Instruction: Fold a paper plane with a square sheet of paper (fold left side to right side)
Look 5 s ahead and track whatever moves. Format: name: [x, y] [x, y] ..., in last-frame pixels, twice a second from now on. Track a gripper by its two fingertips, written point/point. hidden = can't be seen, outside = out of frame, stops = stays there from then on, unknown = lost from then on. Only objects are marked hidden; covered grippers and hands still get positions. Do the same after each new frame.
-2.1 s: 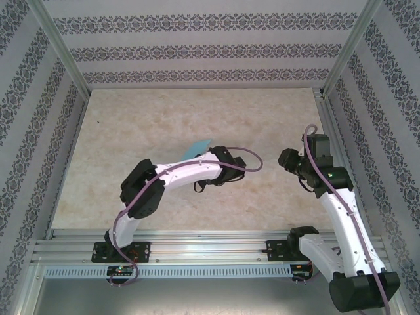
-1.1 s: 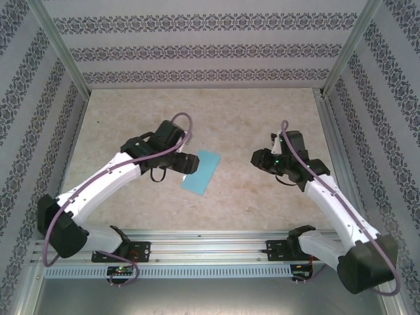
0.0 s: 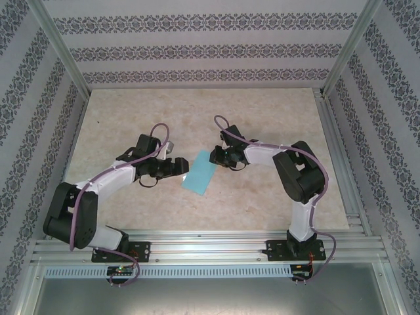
robot's left gripper: [174, 173]/[188, 169] [180, 179]/[192, 175] [184, 183]/[194, 179] [189, 181]/[197, 178] [195, 170]/[202, 167] [200, 165]/[202, 165] [197, 169]/[197, 169] [197, 170]/[197, 170] [197, 169]/[197, 169] [194, 170]/[199, 167] [189, 157]/[193, 155]
robot's right gripper: [211, 161]/[215, 162] [212, 160]/[216, 162] [212, 160]/[216, 162] [212, 160]/[216, 161] [212, 160]/[215, 162] [212, 160]/[216, 162] [201, 174]/[210, 173] [181, 191]/[191, 184] [189, 189]/[191, 188] [193, 186]/[193, 186] [194, 190]/[194, 190]

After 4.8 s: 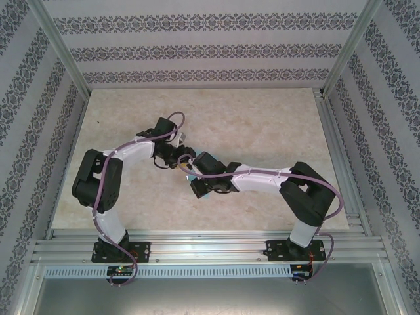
robot's left gripper: [186, 165]/[195, 162] [203, 160]/[205, 159] [204, 164]/[206, 164] stops
robot's right gripper: [194, 189]/[194, 189] [196, 191]/[196, 191] [199, 187]/[199, 187] [205, 183]/[205, 183] [206, 184]/[206, 184] stops

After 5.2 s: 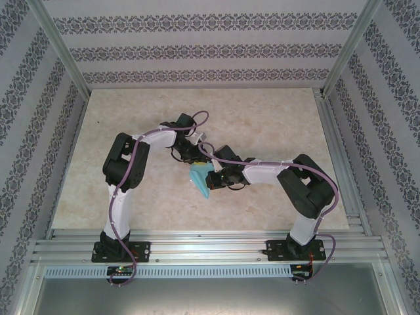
robot's left gripper: [204, 163]/[207, 163] [189, 150]/[191, 150] [198, 176]/[199, 176] [202, 178]/[202, 177] [199, 181]/[200, 180] [199, 182]/[200, 182] [200, 182]/[201, 182] [200, 182]/[201, 182] [201, 182]/[201, 182] [200, 182]/[201, 182] [190, 170]/[191, 170]
robot's right gripper: [208, 185]/[208, 185] [206, 185]/[206, 185] [205, 185]/[205, 185] [205, 185]/[205, 185] [204, 185]/[204, 185] [205, 185]/[207, 185] [202, 189]/[203, 189] [199, 193]/[199, 193] stops

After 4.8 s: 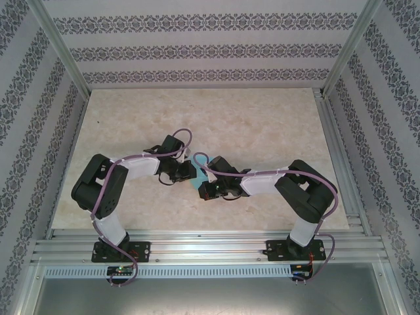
light blue paper sheet: [199, 173] [199, 173] [200, 173] [200, 173] [192, 174] [189, 174] [188, 174] stops
robot's left gripper: [194, 178]/[196, 177] [197, 173]/[197, 173] [203, 186]/[203, 186] [201, 186]/[201, 186] [191, 176]/[191, 176] [180, 174]/[182, 174] [189, 174]/[189, 174] [194, 187]/[194, 187] [191, 186]/[191, 186] [180, 185]/[181, 185] [171, 182]/[171, 182]

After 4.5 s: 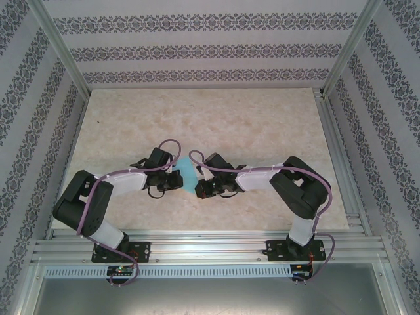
robot's left gripper: [181, 185]/[181, 184] [171, 182]/[172, 182] [172, 178]/[172, 178] [187, 185]/[187, 185] [188, 185]/[188, 185] [189, 183]/[189, 183] [187, 182]/[190, 181] [166, 164]/[175, 160] [169, 175]/[179, 169] [173, 176]/[181, 170] [173, 176]/[181, 170]
robot's right gripper: [197, 195]/[197, 195] [197, 195]/[197, 195] [197, 196]/[197, 196] [197, 196]/[197, 196] [199, 197]/[199, 197] [206, 202]/[206, 202] [207, 190]/[208, 190] [196, 177]/[197, 177] [201, 177]/[201, 177] [201, 178]/[202, 178] [194, 171]/[200, 170]

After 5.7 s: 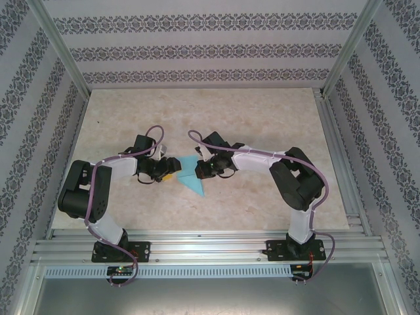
robot's left gripper: [173, 176]/[181, 170] [178, 176]/[185, 171] [183, 175]/[186, 173] [185, 172]/[185, 172] [186, 171]/[186, 171] [187, 169]/[187, 169] [186, 170]/[188, 168] [171, 162]/[178, 158] [181, 173]/[182, 173] [186, 175]/[187, 175] [187, 175]/[187, 175]
robot's right gripper: [198, 176]/[198, 176] [199, 177]/[199, 177] [199, 177]/[200, 177] [192, 173]/[199, 170] [190, 187]/[198, 183] [192, 187]/[199, 183] [195, 185]/[196, 185] [195, 186]/[195, 186] [194, 185]/[194, 185] [194, 183]/[194, 183] [194, 184]/[198, 182]

